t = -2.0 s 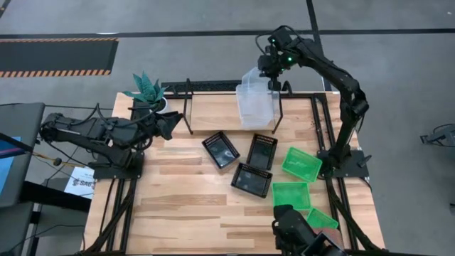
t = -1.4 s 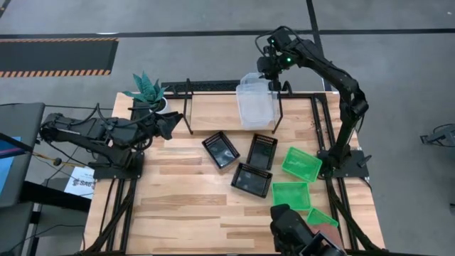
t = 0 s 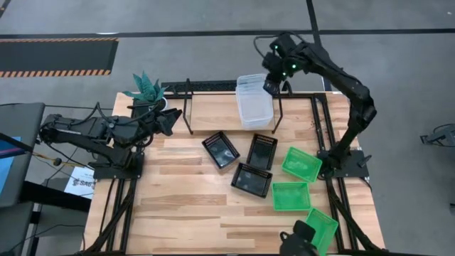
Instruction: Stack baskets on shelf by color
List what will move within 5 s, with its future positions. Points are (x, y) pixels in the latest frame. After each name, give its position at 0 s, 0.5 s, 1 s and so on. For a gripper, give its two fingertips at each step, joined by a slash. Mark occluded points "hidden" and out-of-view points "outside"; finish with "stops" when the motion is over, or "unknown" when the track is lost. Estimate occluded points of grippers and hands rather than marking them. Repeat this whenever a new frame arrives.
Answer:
clear plastic basket: (255, 100) (255, 100) (253, 100) (254, 99) (255, 99) (255, 98) (256, 98) (260, 103) (251, 95) (240, 80) (252, 75)
clear plastic basket: (255, 106) (255, 106) (255, 107) (256, 111) (257, 112) (257, 112) (257, 112) (261, 113) (261, 111) (258, 107) (257, 104)
black plastic basket: (262, 151) (262, 151) (262, 151) (266, 156) stops
robot's right gripper: (264, 82)/(266, 78) (269, 99)/(272, 95) (267, 97)/(269, 95) (266, 91)/(266, 91) (268, 91)/(268, 91) (269, 91)/(270, 91) (272, 86)/(272, 86) (272, 92)/(272, 92) (263, 87)/(263, 87) (251, 70)/(251, 70) (263, 66)/(263, 66)

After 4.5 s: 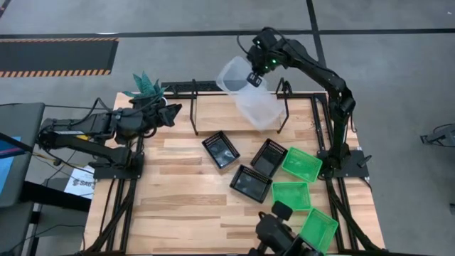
clear plastic basket: (240, 80) (252, 75) (259, 82) (256, 85) (256, 90) (258, 94) (258, 94) (259, 97) (259, 101) stops
robot's right gripper: (251, 70)/(251, 70) (263, 66)/(263, 66) (270, 75)/(270, 75) (267, 79)/(267, 79) (268, 86)/(268, 86) (270, 85)/(270, 85) (270, 85)/(270, 85) (273, 90)/(273, 89) (272, 91)/(275, 88) (261, 93)/(264, 89) (238, 105)/(239, 101)

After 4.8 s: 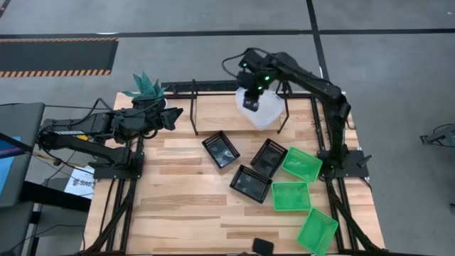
robot's right gripper: (243, 100)/(244, 96) (235, 112)/(236, 109) (236, 103)/(237, 101) (238, 91)/(240, 88) (264, 96)/(265, 94) (269, 115)/(270, 112) (244, 111)/(245, 108) (235, 98)/(236, 95) (236, 107)/(237, 105) (238, 105)/(239, 102) (238, 120)/(239, 117)

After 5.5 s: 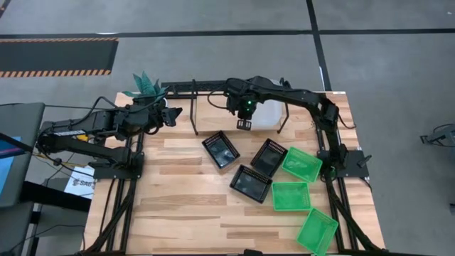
black plastic basket: (220, 149) (220, 149) (220, 149) (220, 149) (220, 149) (220, 149) (221, 136) (224, 114) (230, 105) stops
robot's left gripper: (176, 109)/(181, 109) (176, 108)/(181, 109) (178, 111)/(183, 113) (182, 119)/(186, 122) (161, 106)/(164, 109) (154, 103)/(157, 105) stops
robot's right gripper: (242, 118)/(242, 115) (242, 118)/(242, 115) (233, 140)/(232, 135) (229, 168)/(227, 161) (226, 165)/(224, 159) (226, 165)/(225, 160) (222, 162)/(222, 161) (225, 121)/(225, 120) (231, 121)/(231, 120) (233, 121)/(233, 118) (237, 122)/(238, 115)

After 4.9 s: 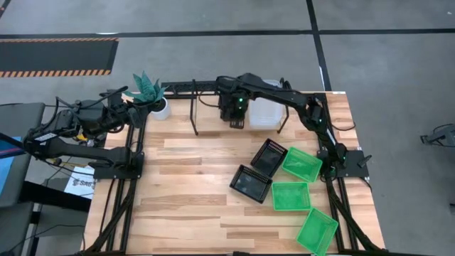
black plastic basket: (269, 158) (269, 158) (269, 158) (269, 158) (267, 158) (266, 158) (262, 156) (258, 155) (255, 152) stops
black plastic basket: (251, 183) (251, 183) (251, 183) (251, 183) (251, 183) (251, 183) (249, 184) (247, 185) (244, 186) (241, 188) (241, 188)
robot's left gripper: (152, 103)/(156, 105) (155, 107)/(158, 109) (154, 108)/(158, 111) stops
robot's right gripper: (235, 120)/(236, 113) (253, 151)/(255, 143) (253, 167)/(257, 160) (258, 171)/(261, 164) (258, 175)/(260, 169) (253, 174)/(256, 167) (235, 165)/(238, 158) (256, 165)/(257, 157) (261, 166)/(260, 158) (244, 165)/(245, 158) (236, 161)/(240, 155)

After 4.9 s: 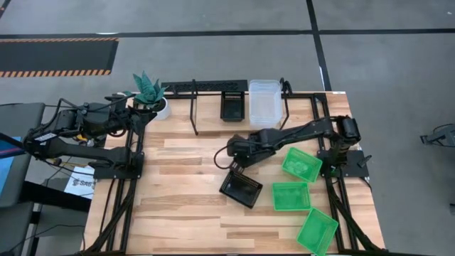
black plastic basket: (254, 151) (252, 153) (251, 153) (251, 153) (251, 152) (251, 152) (254, 150) (245, 144) (233, 113) (231, 98) (233, 102)
robot's right gripper: (236, 159)/(240, 153) (239, 163)/(243, 157) (236, 162)/(241, 156) (232, 164)/(238, 158) (232, 162)/(238, 154) (232, 160)/(239, 152) (236, 162)/(243, 155) (238, 163)/(238, 162) (222, 125)/(222, 125) (230, 109)/(230, 108) (231, 111)/(231, 110)

